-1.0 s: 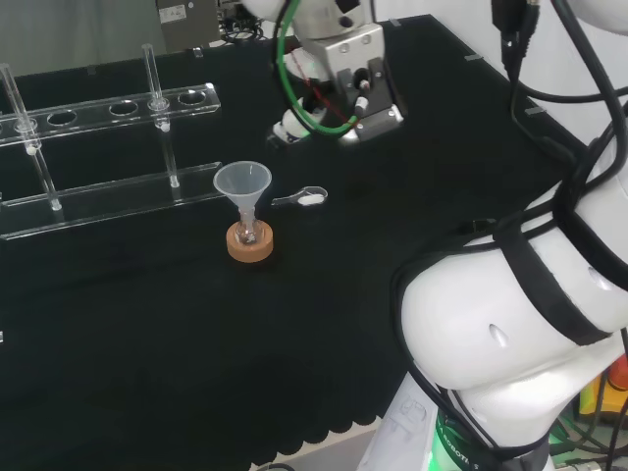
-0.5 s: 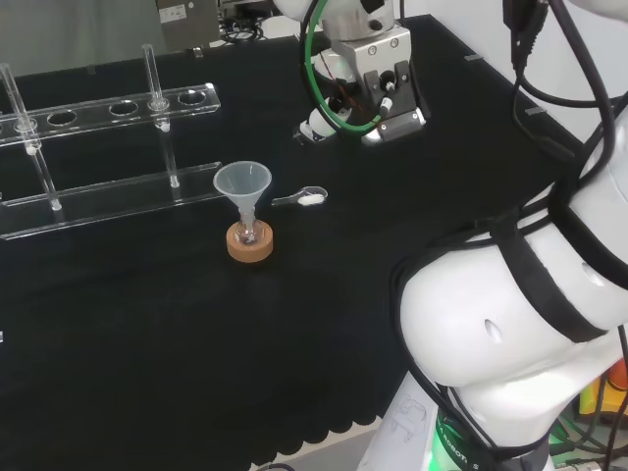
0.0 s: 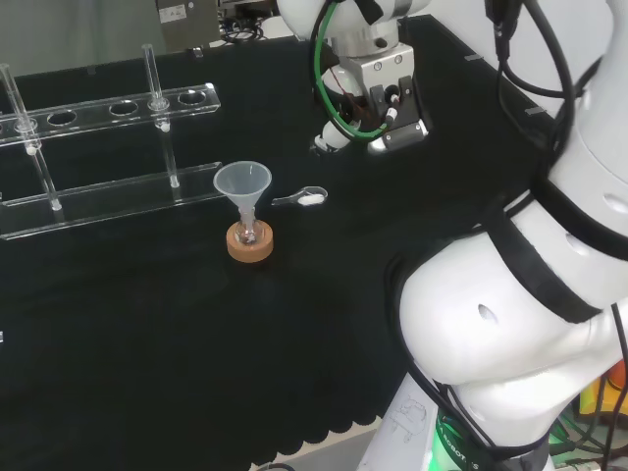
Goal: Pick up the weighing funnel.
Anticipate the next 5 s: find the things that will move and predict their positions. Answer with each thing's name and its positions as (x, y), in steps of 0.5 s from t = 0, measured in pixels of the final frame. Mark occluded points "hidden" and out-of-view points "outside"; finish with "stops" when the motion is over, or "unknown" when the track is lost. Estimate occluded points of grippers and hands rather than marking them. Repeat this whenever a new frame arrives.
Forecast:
robot's hand: (326, 124) (330, 143) (326, 157) (324, 168) (323, 177) (323, 187) (321, 189) (319, 189) (318, 192) (319, 194) (310, 195)

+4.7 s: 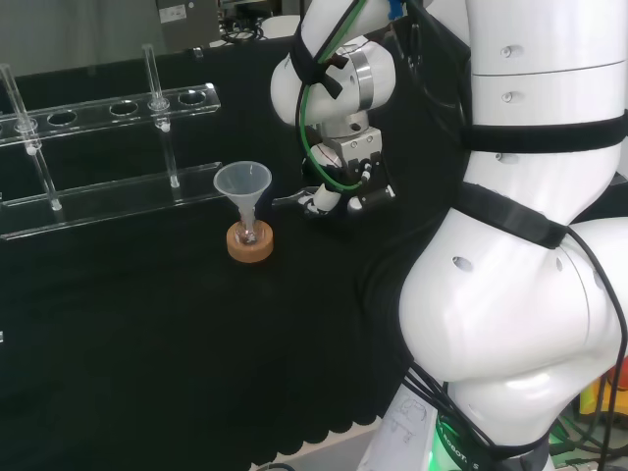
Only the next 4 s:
clear glass weighing funnel with white powder: (300, 196) (300, 196) (300, 196) (300, 196) (299, 196) (300, 193) (305, 186) (317, 170) (331, 151)
robot's hand: (311, 194) (309, 195) (306, 193) (309, 196) (310, 198) (313, 198) (320, 189) (331, 173) (349, 152)

